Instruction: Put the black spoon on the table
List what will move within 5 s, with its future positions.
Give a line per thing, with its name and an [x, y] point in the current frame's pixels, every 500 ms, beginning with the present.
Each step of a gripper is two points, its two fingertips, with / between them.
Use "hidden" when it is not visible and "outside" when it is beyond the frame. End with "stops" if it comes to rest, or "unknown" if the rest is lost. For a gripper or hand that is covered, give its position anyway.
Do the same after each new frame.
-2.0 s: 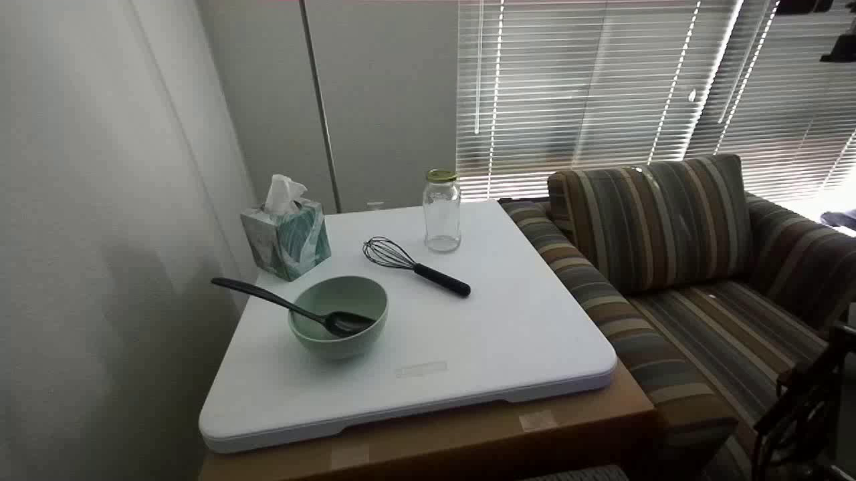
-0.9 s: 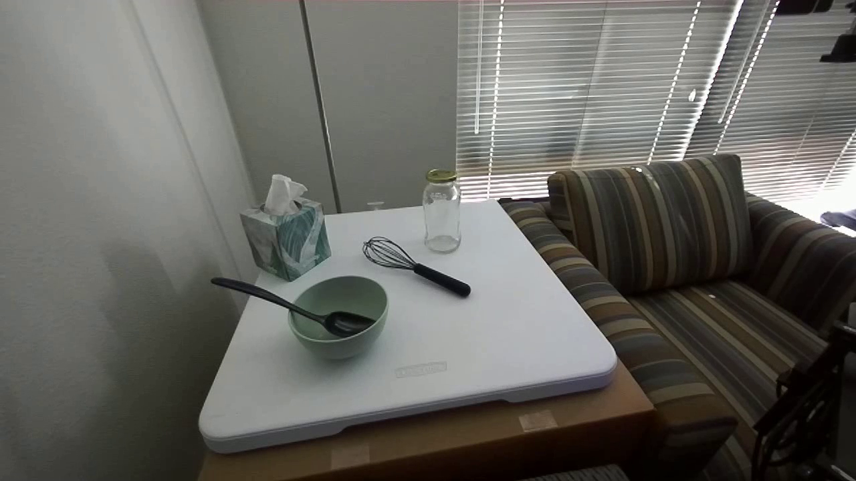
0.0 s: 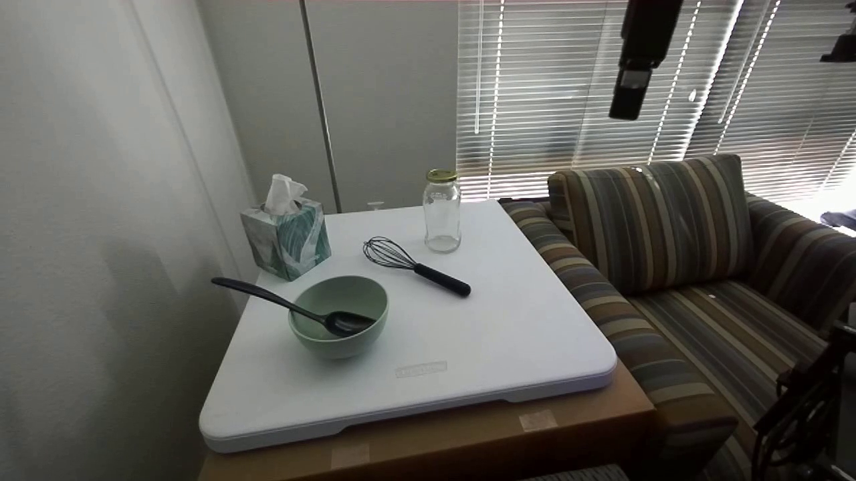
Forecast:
gripper: [619, 90]/[618, 111] [567, 102]/[564, 122] [580, 100]/[572, 118] [509, 112]/[494, 124] [409, 156]/[388, 175] [357, 191]/[334, 215] [325, 208]/[300, 232] [308, 231]/[280, 258] [295, 255]/[266, 285] [289, 269]/[259, 301] [279, 276]/[247, 310]

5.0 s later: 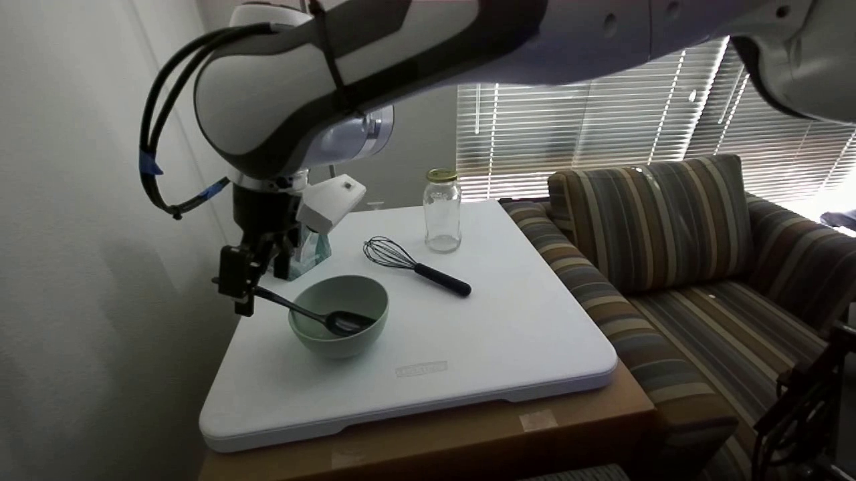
black spoon: [302, 311] [302, 311] [302, 311] [302, 311] [302, 311] [302, 311] [299, 304] [288, 272] [276, 218] [310, 173] [375, 167]
gripper: [279, 276]/[247, 310] [276, 282]/[250, 310] [273, 280]/[251, 303] [283, 269]/[252, 300] [284, 272]/[253, 303] [276, 284]/[258, 302] [266, 284]/[259, 291] [250, 245]/[242, 252] [236, 182]/[227, 187] [274, 142]/[266, 146] [344, 141]/[338, 144]

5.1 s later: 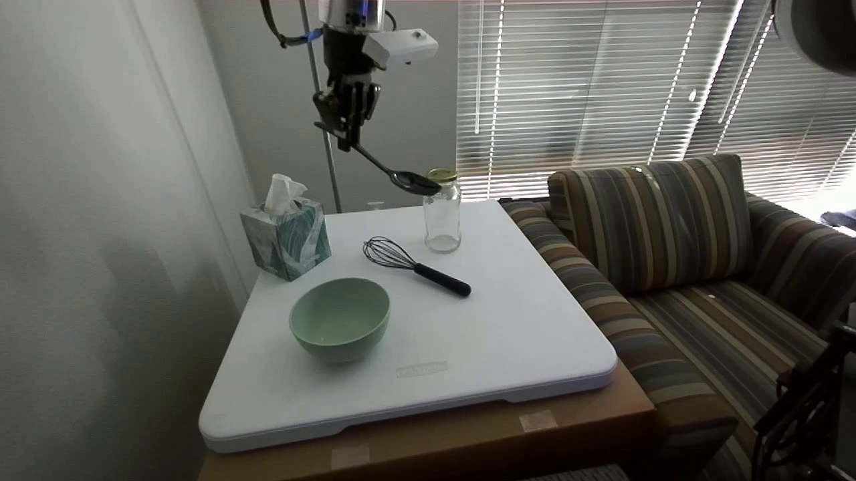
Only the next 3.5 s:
black spoon: [384, 167] [398, 200] [413, 234] [423, 262] [431, 287] [434, 295] stops
gripper: [351, 144]/[344, 148] [368, 171]/[360, 175] [382, 210]/[376, 214] [403, 246]/[397, 250] [403, 271]/[397, 275] [405, 283]/[399, 289] [405, 264]/[384, 281] [381, 208]/[350, 226]

